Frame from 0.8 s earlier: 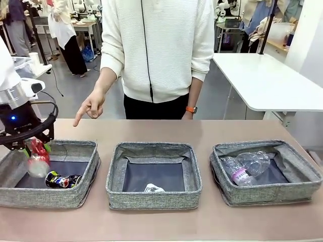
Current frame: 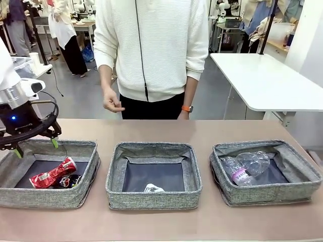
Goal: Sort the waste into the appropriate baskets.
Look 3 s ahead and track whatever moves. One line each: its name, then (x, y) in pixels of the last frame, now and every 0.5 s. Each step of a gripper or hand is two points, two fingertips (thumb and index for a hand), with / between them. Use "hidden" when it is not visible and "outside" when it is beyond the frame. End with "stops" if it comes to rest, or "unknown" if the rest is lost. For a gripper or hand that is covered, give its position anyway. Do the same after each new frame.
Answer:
crushed red soda can: (52, 173) (50, 180) (49, 187) (52, 185) stops
crushed black Pepsi can: (65, 181) (65, 180) (68, 176) (70, 171) stops
human hand on the left: (120, 106)/(124, 109) (117, 127)/(113, 135) (112, 129)/(108, 137) (115, 129)/(111, 137) (124, 129)/(121, 137) (129, 128)/(126, 136) (130, 128)/(126, 136)
human hand on the right: (177, 129)/(179, 137) (168, 128)/(170, 136) (166, 128)/(169, 137) (169, 128)/(172, 137) (177, 129)/(180, 138) (183, 131)/(185, 139) (183, 131)/(185, 140)
robot's left gripper: (54, 147)/(22, 155) (71, 120)/(46, 138) (55, 74)/(50, 106) (20, 73)/(18, 106) outside outside outside

